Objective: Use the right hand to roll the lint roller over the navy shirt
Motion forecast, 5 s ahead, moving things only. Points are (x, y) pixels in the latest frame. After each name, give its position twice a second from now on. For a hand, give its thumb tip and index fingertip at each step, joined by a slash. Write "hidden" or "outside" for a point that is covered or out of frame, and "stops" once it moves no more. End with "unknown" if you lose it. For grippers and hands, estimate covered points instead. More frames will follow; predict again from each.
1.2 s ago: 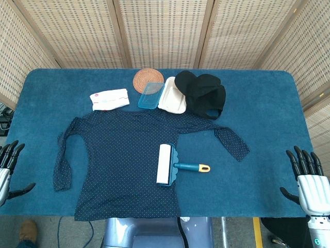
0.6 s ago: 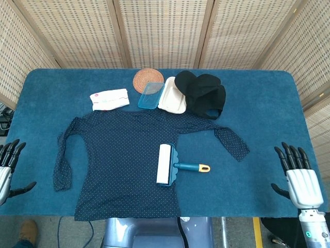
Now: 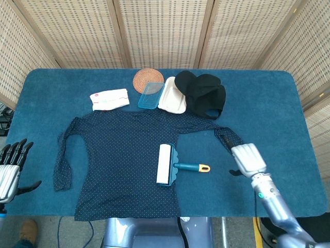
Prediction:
teal lint roller: (175, 165) (175, 165) (175, 165) (175, 165) (172, 163) (157, 158) (140, 158) (143, 157) (162, 147) (153, 154) (135, 166)
right hand: (229, 171)/(222, 135) (201, 174)/(192, 143) (192, 174)/(185, 151) (190, 173)/(184, 154) (186, 170)/(180, 154) (170, 162)/(163, 148) (152, 159)/(143, 149) (156, 154)/(145, 148) (176, 144)/(163, 138) (170, 149)/(153, 146) (153, 156)/(136, 159)

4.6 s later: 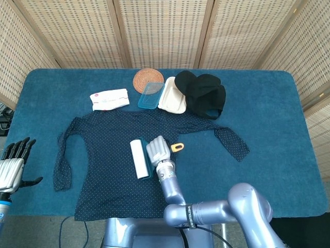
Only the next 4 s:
teal lint roller: (149, 156) (131, 168) (155, 157) (162, 156) (146, 167) (150, 163) (173, 150) (171, 152) (171, 152)
right hand: (167, 151)/(150, 149) (149, 158)/(132, 162) (172, 146)/(155, 150) (178, 144)/(161, 149) (162, 153)/(145, 160) (166, 149)/(149, 156) (190, 137)/(173, 143) (188, 151)/(176, 123) (228, 151)/(220, 116)

